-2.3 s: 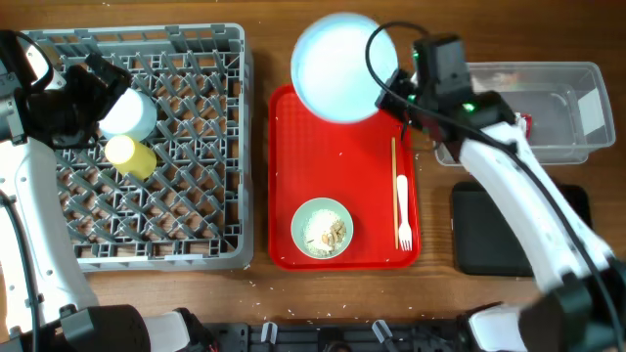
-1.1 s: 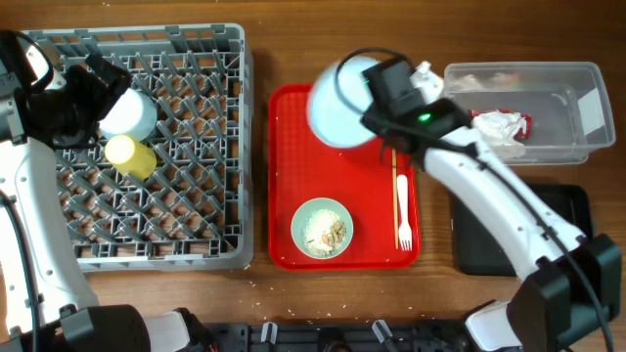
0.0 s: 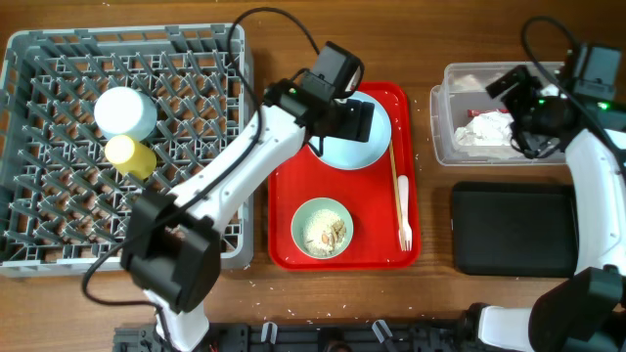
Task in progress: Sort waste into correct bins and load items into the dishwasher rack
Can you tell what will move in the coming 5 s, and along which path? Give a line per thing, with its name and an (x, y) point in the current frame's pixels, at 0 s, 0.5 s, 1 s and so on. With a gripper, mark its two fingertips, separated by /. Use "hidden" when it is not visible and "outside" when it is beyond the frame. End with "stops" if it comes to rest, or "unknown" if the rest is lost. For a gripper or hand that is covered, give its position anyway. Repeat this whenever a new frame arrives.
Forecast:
light blue plate: (349, 130) (344, 129) (339, 132) (295, 90) (242, 57) (228, 78) (232, 85) hidden (234, 88) stops
robot's left gripper: (327, 115)/(369, 123) (364, 140)/(391, 163) (374, 160)/(374, 161) (373, 110)/(373, 110) (243, 47)/(243, 47) (223, 59)/(226, 56) (169, 72)/(200, 51) (258, 142)/(304, 136) (265, 143)/(316, 135) (192, 153)/(240, 129) (83, 208)/(112, 158)
robot's right gripper: (490, 88)/(514, 130) (498, 88)/(520, 132) (498, 89)/(520, 132) (497, 89)/(520, 132) (497, 89)/(520, 132) (497, 89)/(520, 132) (497, 89)/(520, 132) (497, 89)/(520, 132) (432, 112)/(458, 146) (367, 171)/(400, 174) (380, 166)/(400, 167)

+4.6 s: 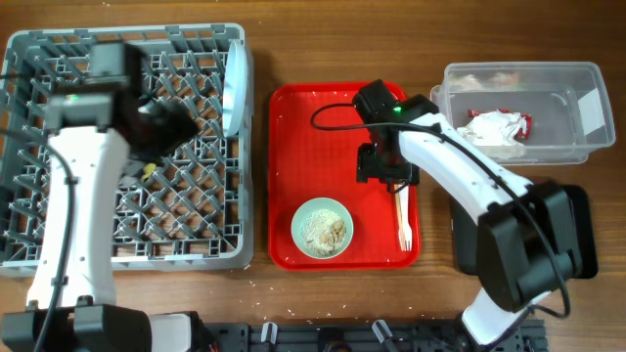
wooden chopstick: (397, 194) (397, 194) (382, 194) (376, 195) (373, 196) (335, 133) (208, 134) (198, 184) stops
white plastic fork: (404, 213) (404, 213) (408, 248) (409, 272) (410, 294) stops
robot's left gripper: (147, 168)/(190, 134) (84, 208)/(112, 158) stops
robot's right gripper: (367, 177)/(398, 179) (380, 166)/(398, 167) (384, 178)/(385, 178) (366, 181)/(391, 184) (367, 194)/(377, 196) (337, 138)/(337, 138) (208, 140)/(209, 140) (186, 164)/(219, 161) (415, 168)/(457, 210) (395, 232)/(419, 278) (401, 249)/(420, 287)

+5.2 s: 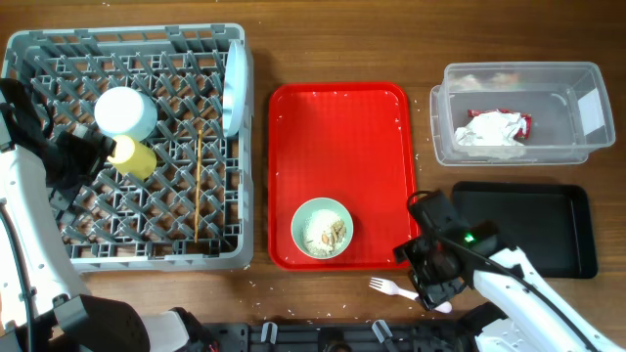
white plastic fork: (410, 294) (410, 294) (410, 294) (410, 293) (411, 288) (355, 204) (242, 123) (197, 162) (213, 174) stops
robot's right gripper: (398, 264)/(416, 296) (391, 282)/(408, 309) (386, 277)/(405, 306) (385, 280)/(399, 300) (398, 290)/(399, 291) (365, 178)/(366, 178) (206, 151)/(207, 150) (168, 178)/(202, 153) (308, 100)/(361, 99) (289, 219)/(331, 208) (289, 232)/(305, 228)

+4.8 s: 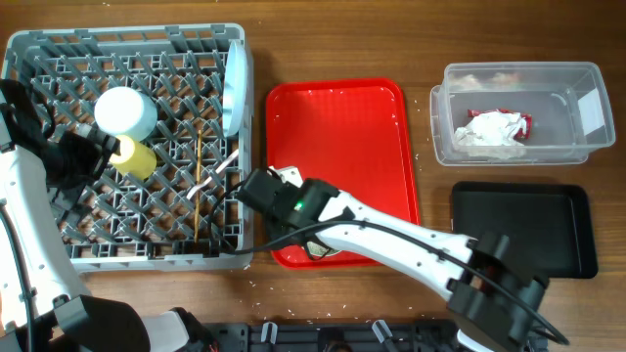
mint green bowl: (323, 225) (323, 225) (361, 196) (423, 192) (502, 207) (532, 190) (510, 199) (510, 199) (515, 195) (515, 184) (457, 168)
rice and food scraps: (326, 230) (326, 230) (363, 200) (426, 198) (506, 215) (535, 212) (518, 233) (513, 234) stops
robot's right gripper: (278, 231)/(303, 223) (296, 231)/(299, 230) (327, 215)/(327, 215) (457, 136)/(457, 137) (533, 175)/(533, 175) (548, 169)/(548, 169) (530, 179)/(530, 179) (533, 181)/(533, 181) (542, 174)/(542, 174) (538, 181)/(538, 181) (474, 119)/(475, 119)

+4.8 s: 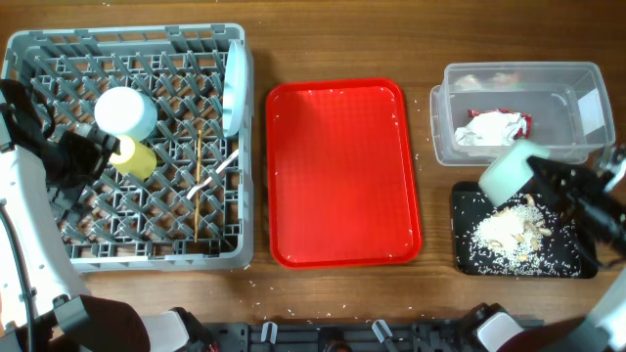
light blue plate: (234, 88) (234, 88) (234, 88) (234, 88) (234, 88) (234, 88) (234, 70) (234, 60) stops
mint green bowl: (513, 172) (373, 163) (233, 153) (164, 155) (142, 164) (154, 164) (179, 159) (194, 156) stops
robot's left gripper: (92, 205)/(119, 155) (93, 205)/(119, 155) (92, 205)/(119, 155) (77, 220)/(94, 166) (22, 324)/outside (24, 325)/outside (24, 325)/outside (24, 324)/outside (27, 323)/(3, 271) (44, 311)/(17, 260) (44, 311)/(17, 259)
robot's right gripper: (529, 159)/(529, 159) (246, 133)/(247, 133) (170, 149)/(170, 149) (150, 157)/(151, 157) (135, 161)/(136, 161) (148, 159)/(149, 159) (203, 137)/(218, 139) (175, 146)/(183, 144) (221, 148)/(250, 141) (393, 200)/(455, 204) (382, 195)/(440, 197)

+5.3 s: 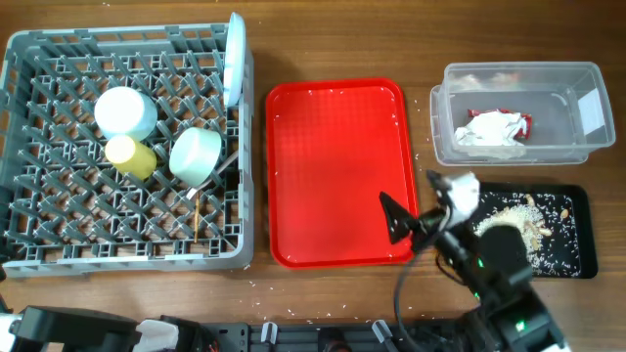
robot's left gripper: (45, 310)/(17, 258) (45, 310)/(17, 258) (45, 310)/(17, 258) (45, 310)/(17, 258) (44, 312)/(17, 260) (115, 225)/(120, 177) (153, 188)/(193, 168) (168, 176)/(225, 184) (153, 192)/(197, 180) (159, 189)/(207, 183) (159, 189)/(207, 183)
robot's right gripper: (381, 193)/(426, 173) (424, 185)/(473, 170) (449, 178)/(499, 177) (451, 179)/(507, 176) stops

